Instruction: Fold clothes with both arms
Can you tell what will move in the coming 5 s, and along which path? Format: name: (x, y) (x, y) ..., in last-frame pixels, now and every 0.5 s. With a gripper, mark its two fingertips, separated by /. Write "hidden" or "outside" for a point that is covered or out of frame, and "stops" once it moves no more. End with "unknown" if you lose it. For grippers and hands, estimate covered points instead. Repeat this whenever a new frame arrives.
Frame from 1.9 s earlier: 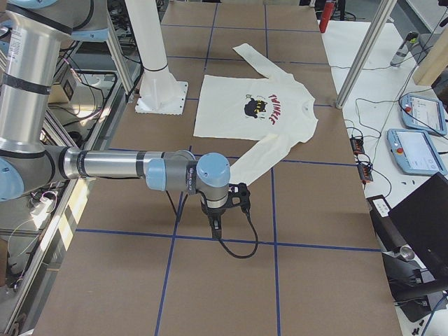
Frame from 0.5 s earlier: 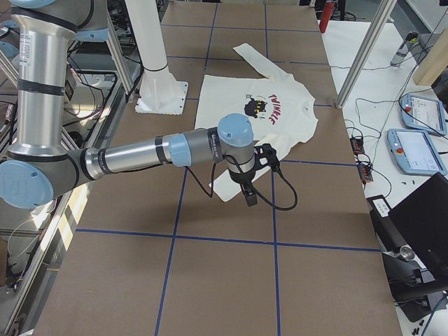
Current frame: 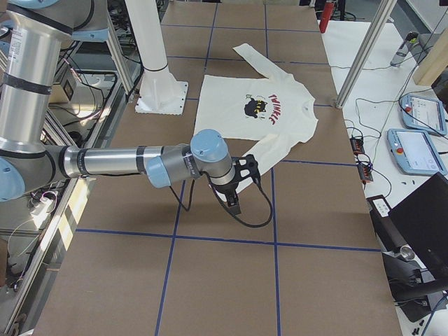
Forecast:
robot's right gripper: (231, 188)/(235, 211) (232, 186)/(232, 206) (229, 185)/(228, 201) (227, 191)/(227, 203) (227, 195)/(226, 205) (226, 196)/(226, 203) (227, 194)/(227, 194) (237, 167)/(237, 167) (264, 128)/(264, 128) (287, 94)/(287, 94) (290, 78)/(290, 78)

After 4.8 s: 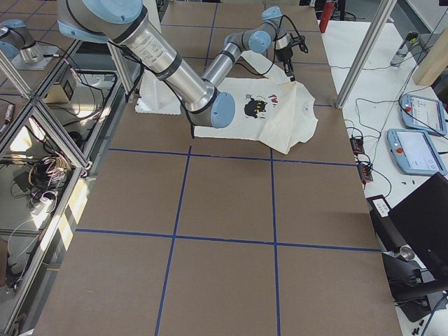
robot's left gripper: outside outside outside outside outside outside (254, 17)/(248, 22) (243, 33)/(238, 40) (240, 40)/(235, 46) (238, 43)/(233, 49) (237, 45)/(232, 50)
robot's right gripper: (293, 80)/(293, 80) (281, 76)/(281, 76) (277, 68)/(277, 68) (278, 61)/(277, 64) (286, 56)/(284, 65) (294, 66)/(295, 76) (296, 93)/(301, 106) (281, 118)/(287, 133) (270, 130)/(276, 145) stops

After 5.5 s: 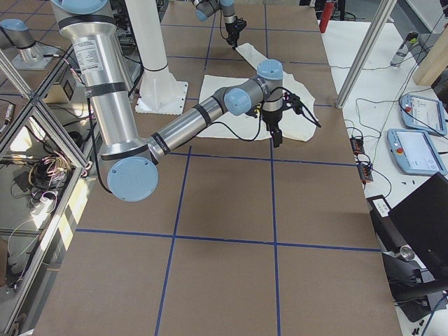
robot's left gripper: (237, 47)/(233, 51) (235, 49)/(235, 49) (247, 43)/(247, 43) (267, 41)/(267, 41) (286, 49)/(286, 49) (298, 67)/(298, 67) (281, 94)/(281, 94) (275, 100)/(274, 102) (277, 87)/(273, 93) (273, 63)/(267, 70) (258, 55)/(254, 61)
robot's right gripper: (269, 131)/(276, 146) (269, 131)/(276, 146) (268, 135)/(275, 150) (267, 138)/(273, 154) (267, 139)/(273, 155) (268, 139)/(274, 155) (268, 139)/(274, 155) (269, 138)/(275, 153) (273, 131)/(280, 146) (270, 118)/(276, 134) (251, 117)/(252, 133)

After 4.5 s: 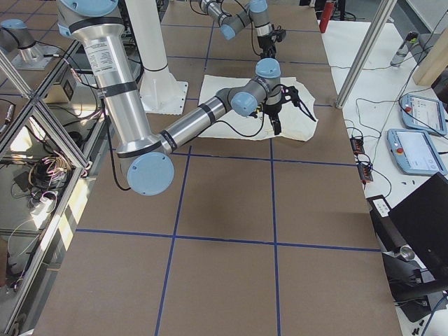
robot's left gripper: (272, 62)/(267, 69) (257, 55)/(253, 61) (238, 61)/(236, 65) (220, 71)/(220, 74) (210, 75)/(211, 78) (206, 76)/(206, 79) (205, 78)/(205, 78) (206, 78)/(206, 78) stops
robot's right gripper: (270, 118)/(275, 134) (249, 117)/(250, 133) (225, 120)/(222, 135) (209, 121)/(203, 136) (207, 122)/(201, 136) (207, 122)/(201, 136) (207, 122)/(201, 136) (207, 122)/(201, 136) (205, 122)/(199, 136) (204, 126)/(197, 136) (200, 129)/(195, 138)

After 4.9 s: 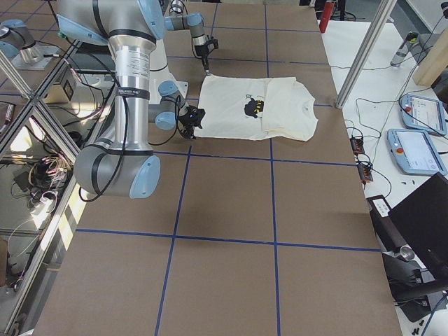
cream long-sleeve cat shirt: (255, 108) (255, 108) (255, 108) (255, 108) (245, 102) (240, 99) (248, 100) (255, 102) (260, 104) stops
robot's left gripper: (209, 76)/(209, 76) (209, 76)/(209, 76) (209, 76)/(209, 76) (209, 71)/(209, 71) (199, 44)/(199, 44) (213, 37)/(213, 37) (244, 39)/(244, 39) (265, 46)/(265, 46) (276, 61)/(276, 61) (273, 72)/(273, 72) (271, 69)/(270, 73)
robot's right gripper: (201, 129)/(195, 138) (197, 131)/(194, 137) (195, 134)/(195, 134) (194, 124)/(194, 125) (186, 102)/(186, 103) (200, 92)/(200, 93) (234, 94)/(233, 94) (258, 104)/(258, 105) (273, 121)/(273, 121) (276, 132)/(276, 132) (278, 124)/(276, 130)

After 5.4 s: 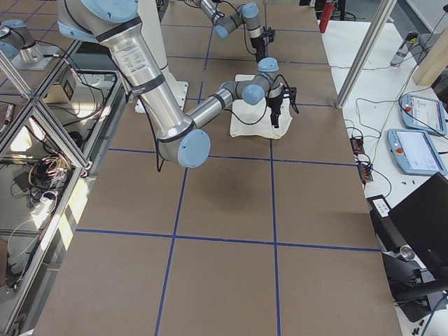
cream long-sleeve cat shirt: (260, 107) (260, 107) (260, 107) (260, 107) (259, 107) (259, 106) (265, 100) (272, 92) (275, 91) (278, 90) (280, 90)
robot's left gripper: (262, 61)/(259, 68) (242, 70)/(240, 75) (240, 75)/(239, 79) (239, 77)/(239, 79) (238, 78)/(237, 80) (238, 77)/(238, 78) (259, 66)/(259, 67) (292, 65)/(292, 65) (301, 62)/(301, 65) (297, 56)/(294, 64) (296, 55)/(293, 63)
robot's right gripper: (279, 115)/(277, 127) (279, 114)/(277, 126) (279, 113)/(277, 126) (279, 114)/(277, 127) (279, 114)/(277, 127) (279, 114)/(277, 127) (279, 114)/(277, 127) (279, 113)/(277, 126) (277, 109)/(275, 121) (277, 101)/(273, 111) (274, 106)/(272, 113)

